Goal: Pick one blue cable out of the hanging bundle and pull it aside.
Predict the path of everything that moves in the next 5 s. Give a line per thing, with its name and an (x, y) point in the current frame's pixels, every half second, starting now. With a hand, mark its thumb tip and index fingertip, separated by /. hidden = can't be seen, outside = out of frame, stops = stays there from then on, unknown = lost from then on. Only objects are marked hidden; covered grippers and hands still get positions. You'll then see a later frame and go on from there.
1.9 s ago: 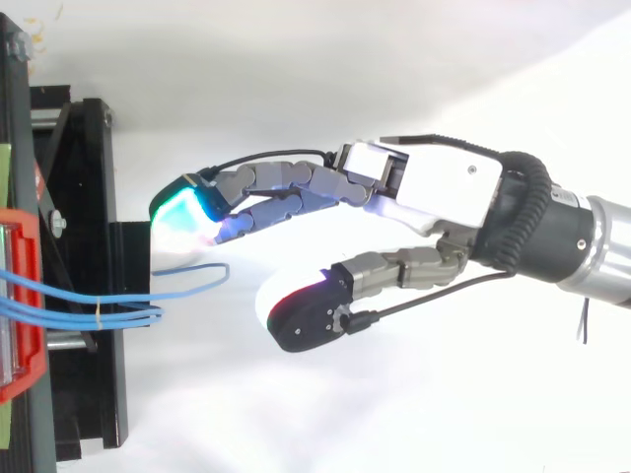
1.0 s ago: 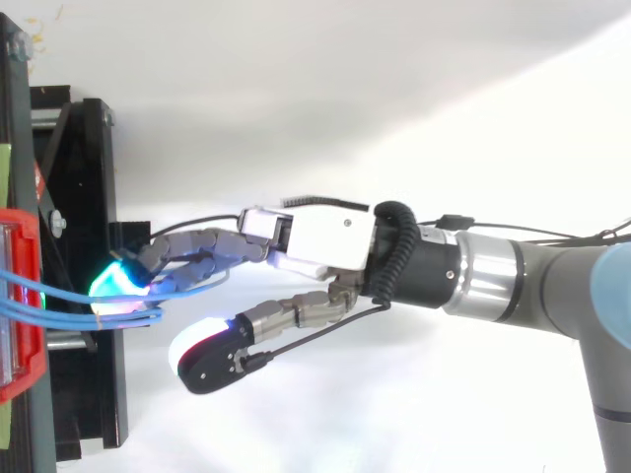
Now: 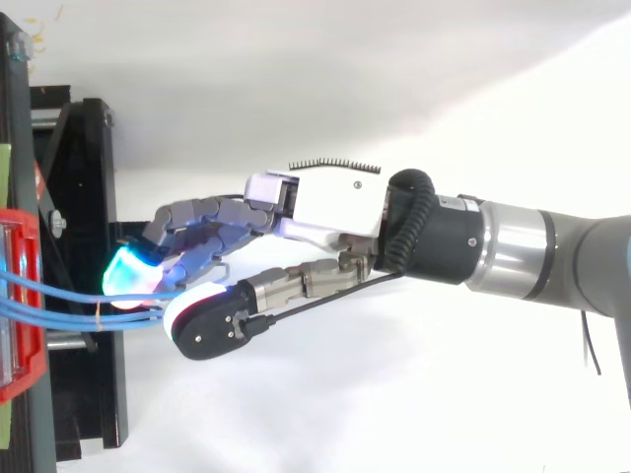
blue cable: (120, 297) (120, 297) (119, 299) (119, 302) (112, 305) (107, 307) (107, 307) (107, 307) (107, 307) (107, 299) (101, 287)
tied bundle of blue cables: (81, 320) (81, 320) (82, 323) (83, 326) (82, 331) (79, 336) (78, 339) (77, 342) (77, 344) (87, 340) (85, 327)
robot hand: (169, 329)/(117, 303) (160, 334)/(104, 299) (173, 353)/(109, 307) (186, 371)/(114, 316) (180, 382)/(107, 325) (173, 378)/(110, 335) (162, 387)/(112, 355) (145, 408)/(105, 382) (129, 429)/(98, 409) (129, 420)/(101, 400) (127, 377)/(101, 372)

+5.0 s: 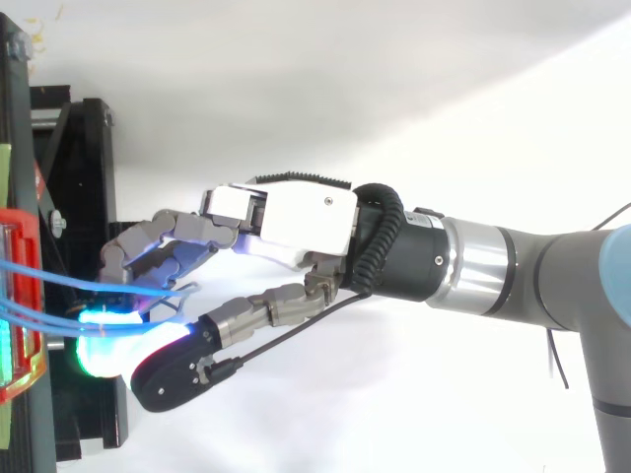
blue cable: (101, 287) (101, 285) (99, 282) (99, 284) (99, 285) (99, 281) (97, 273) (99, 269) (114, 269) (133, 266) (153, 264)
robot hand: (127, 377)/(101, 372) (126, 369)/(97, 360) (130, 335)/(102, 326) (125, 330)/(106, 329) (123, 325)/(104, 330) (112, 293)/(99, 323) (107, 289)/(93, 306) (108, 289)/(100, 310) (155, 294)/(150, 316) (199, 295)/(195, 318) (226, 296)/(222, 314)

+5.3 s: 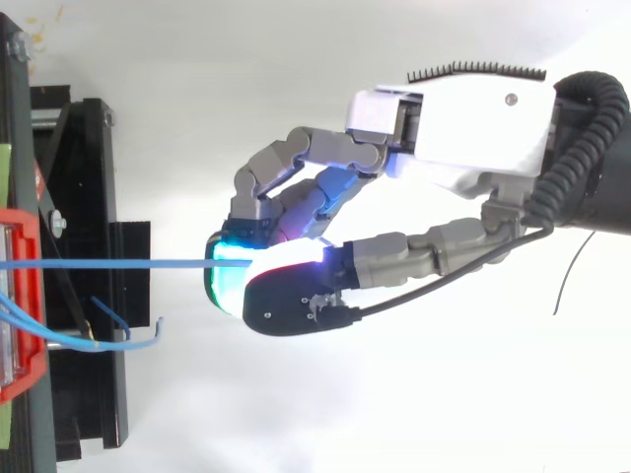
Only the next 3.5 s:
robot hand: (241, 298)/(237, 311) (240, 305)/(237, 315) (239, 313)/(238, 319) stops

